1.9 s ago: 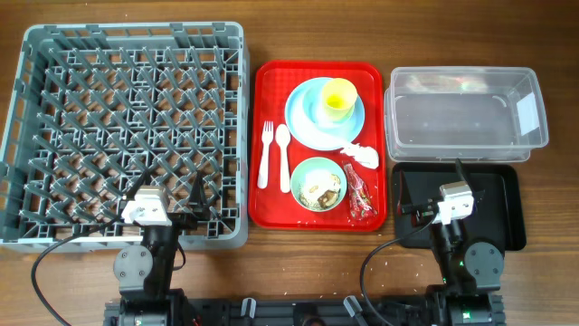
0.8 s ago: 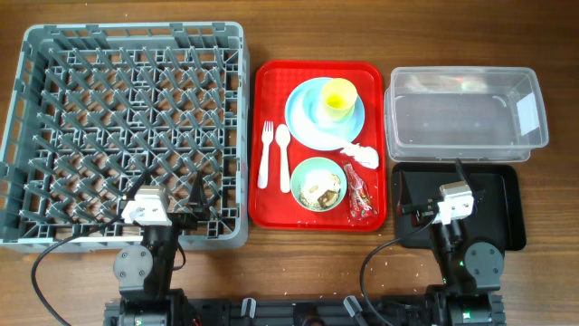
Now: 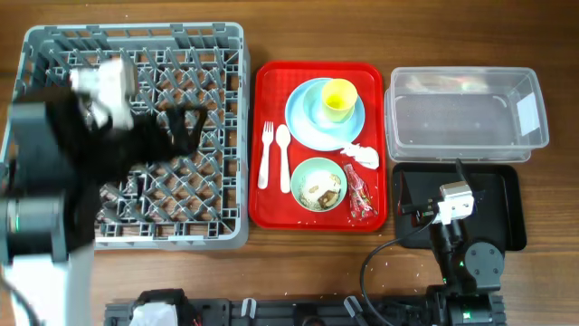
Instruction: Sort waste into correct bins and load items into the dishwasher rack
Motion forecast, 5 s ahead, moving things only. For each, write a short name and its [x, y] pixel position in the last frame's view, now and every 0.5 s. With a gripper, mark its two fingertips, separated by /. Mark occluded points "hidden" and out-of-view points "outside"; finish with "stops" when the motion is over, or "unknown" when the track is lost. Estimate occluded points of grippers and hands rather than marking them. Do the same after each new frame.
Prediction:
white plastic spoon: [284, 156] [284, 156] [284, 156] [284, 156] [284, 156] [285, 154] hidden hidden hidden [217, 112] [217, 112]
robot's left gripper: [154, 119]/[203, 115] [263, 159]/[265, 159] [278, 155]/[285, 155] [280, 153]/[288, 153] [278, 158]/[286, 158] [286, 151]/[287, 151] [224, 124]/[229, 123] [226, 120]/[227, 120] [279, 153]/[287, 154] [265, 154]/[275, 155] [269, 151]/[276, 151]

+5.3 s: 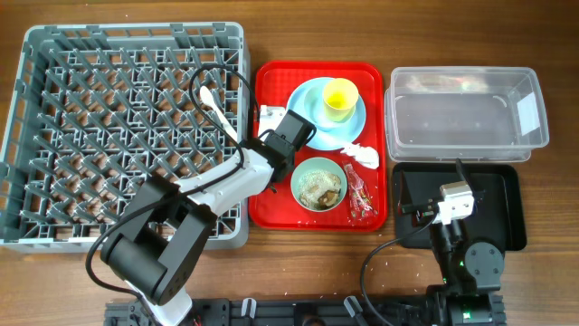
robot's left gripper: [262, 148]/[272, 149] [264, 147]/[276, 147] [269, 153]/[278, 153] [267, 143]/[267, 143] [260, 150]/[267, 151] [277, 155]/[278, 155] [275, 157]/[276, 157] [269, 147]/[277, 148] [276, 144]/[277, 144] [269, 167]/[272, 167] [271, 143]/[283, 142]

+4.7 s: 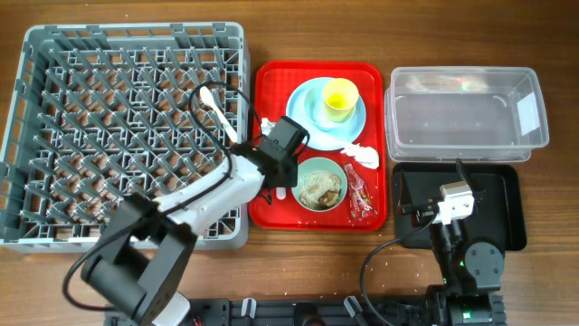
white plastic fork: [278, 166] [279, 166] [271, 170] hidden hidden hidden hidden [233, 168] stops
yellow cup: [338, 100] [338, 100] [338, 100] [338, 100] [338, 100] [338, 100] [338, 100] [338, 100] [337, 101] [328, 107] [315, 115]
light blue plate: [326, 114] [326, 114] [326, 114] [326, 114] [326, 114] [326, 114] [326, 114] [326, 114] [325, 115] [315, 122] [301, 130]
light blue bowl: [329, 104] [329, 104] [329, 104] [329, 104] [329, 104] [329, 104] [329, 104] [329, 104] [328, 105] [319, 112] [306, 120]
robot's left gripper: [269, 170]/[287, 171] [273, 143]/[284, 143] [273, 144]/[276, 144] [250, 107]/[250, 107] [224, 134]/[224, 134] [215, 132]/[234, 130] [216, 148]/[263, 144] [305, 95]/[305, 95] [299, 127]/[300, 127] [288, 142]/[288, 142] [306, 85]/[320, 87]

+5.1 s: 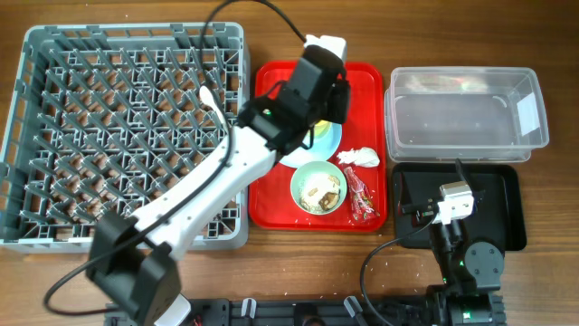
yellow cup: [315, 115] hidden hidden hidden hidden hidden [237, 118] [225, 131] [223, 146] hidden hidden
light blue plate: [301, 130] [301, 130] [301, 130] [301, 130] [301, 130] [301, 130] [301, 130] [304, 131] [314, 133] stops
light blue bowl: [306, 120] hidden hidden hidden hidden hidden [306, 120] [309, 121] [320, 124] stops
grey dishwasher rack: [128, 135] [128, 135] [128, 135] [128, 135] [128, 135] [128, 135] [128, 135] [128, 139] [132, 143] [132, 145] [129, 154]
red tray: [318, 146] [318, 146] [318, 146] [318, 146] [318, 146] [318, 146] [318, 146] [320, 147] [328, 153] stops
crumpled white napkin: [360, 158] [360, 158] [360, 158] [360, 158] [360, 158] [360, 158] [360, 158] [362, 160] [367, 170] stops
red wrapper: [360, 195] [360, 195] [360, 195] [360, 195] [360, 195] [360, 195] [360, 195] [360, 197] [362, 207] stops
clear plastic bin: [465, 114] [465, 114] [465, 114] [465, 114] [465, 114] [465, 114] [465, 114] [469, 115] [486, 119] stops
robot's left gripper: [329, 82]/[346, 86] [332, 111]/[340, 113] [326, 117]/[332, 119] [321, 120]/[322, 121] [269, 63]/[269, 63] [230, 81]/[230, 81] [229, 100]/[229, 100] [219, 115]/[220, 115] [208, 110]/[214, 102] [219, 163]/[238, 162] [233, 163]/[243, 163]

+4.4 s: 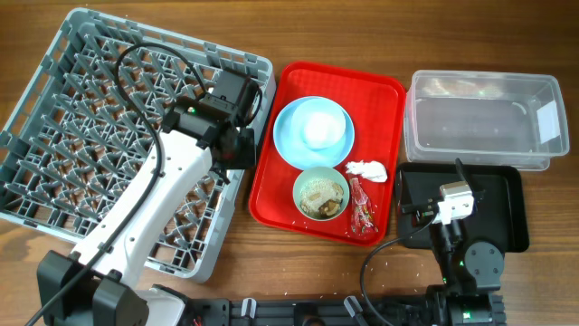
grey dishwasher rack: [132, 143] [130, 152] [127, 161] [125, 169] [125, 169] [125, 169] [125, 169] [125, 169] [125, 169] [125, 169] [125, 165]
robot's left gripper: [222, 155]/[243, 155] [230, 171]/[240, 171] [238, 144]/[241, 144] [210, 138]/[229, 135] [91, 252]/[92, 247] [118, 268]/[116, 244] [124, 258]/[124, 258] [121, 282]/[128, 230] [112, 285]/[114, 262] [125, 290]/[123, 271] [119, 279]/[121, 270]

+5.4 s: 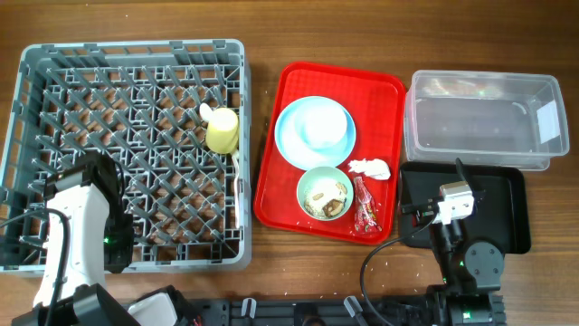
white plastic spoon: [217, 129] [218, 119] [218, 110] [218, 110] [218, 110] [218, 110] hidden [218, 110] hidden [220, 111] [220, 111]
white plastic fork: [236, 188] [237, 177] [238, 168] stops
yellow cup: [223, 130] [223, 119] [223, 110] [223, 110] [223, 110] [223, 110] [223, 110] hidden hidden [223, 112] [223, 112]
grey dishwasher rack: [127, 157] [128, 146] [128, 137] stops
robot's left gripper: [118, 271]/[120, 263] [118, 261]/[118, 252] [123, 251]/[125, 233] [121, 218]/[121, 218] [164, 145]/[191, 108] [190, 111]/[207, 97] [234, 129]/[246, 129] [241, 139]/[245, 139] [167, 84]/[225, 79] [142, 94]/[198, 80] [142, 95]/[198, 81]
robot's right gripper: [404, 171]/[455, 160] [404, 171]/[455, 160] [404, 171]/[455, 160] [404, 171]/[455, 160] [404, 171]/[455, 160] [404, 171]/[455, 160] [404, 171]/[455, 160] [404, 171]/[455, 160] [404, 170]/[455, 160] [408, 143]/[461, 130] [453, 95]/[453, 95]

